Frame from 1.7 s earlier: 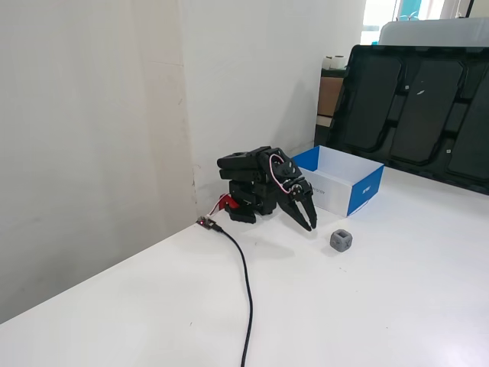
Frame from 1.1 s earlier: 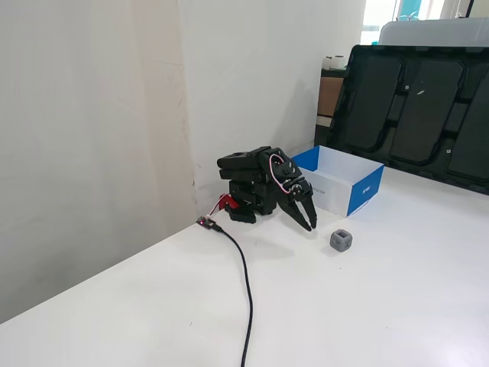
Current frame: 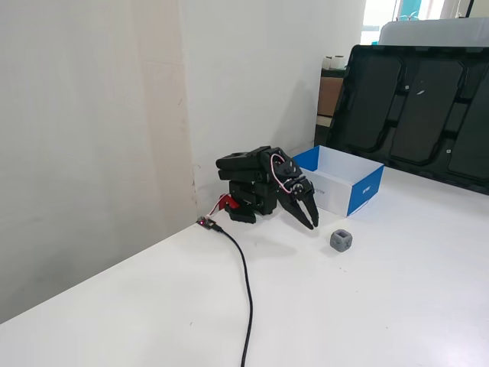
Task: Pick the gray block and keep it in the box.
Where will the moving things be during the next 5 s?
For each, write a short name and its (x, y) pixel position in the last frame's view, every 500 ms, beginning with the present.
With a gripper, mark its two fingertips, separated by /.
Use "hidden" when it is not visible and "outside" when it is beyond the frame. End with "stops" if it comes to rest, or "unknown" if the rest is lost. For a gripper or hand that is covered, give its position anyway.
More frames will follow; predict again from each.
gripper: (313, 229)/(313, 229) (312, 228)/(312, 228) (315, 224)/(315, 224) (319, 221)/(319, 221) (323, 224)/(323, 224) (323, 225)/(328, 226) (325, 226)/(336, 228) (328, 226)/(342, 229) (328, 228)/(342, 233) (335, 228)/(351, 233) (334, 232)/(349, 238)

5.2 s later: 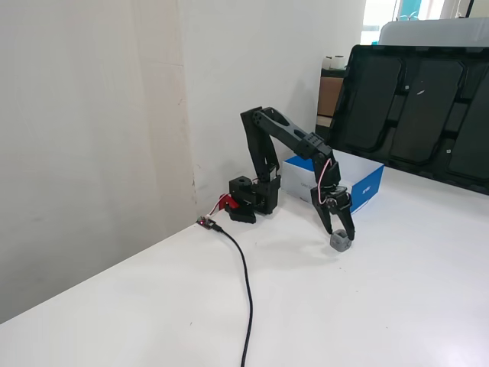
gray block: (341, 240) (341, 240) (342, 240) (346, 235) (350, 218) (354, 181) (353, 152) (338, 153) (329, 167) hidden hidden
gripper: (334, 234)/(350, 240) (337, 237)/(354, 244) (339, 239)/(352, 244) (341, 239)/(351, 243) (351, 220)/(361, 221) (362, 175)/(372, 171) (347, 154)/(357, 149) (331, 159)/(340, 155) (325, 158)/(338, 149) (337, 164)/(339, 163) (334, 205)/(334, 205)

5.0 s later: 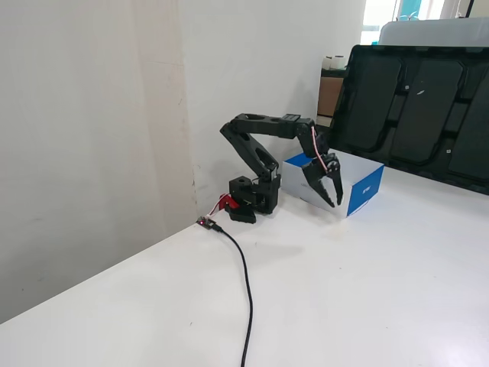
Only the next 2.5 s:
gripper: (334, 205)/(334, 205) (315, 221)/(315, 221) (308, 229)/(308, 229) (305, 233)/(305, 233) stops

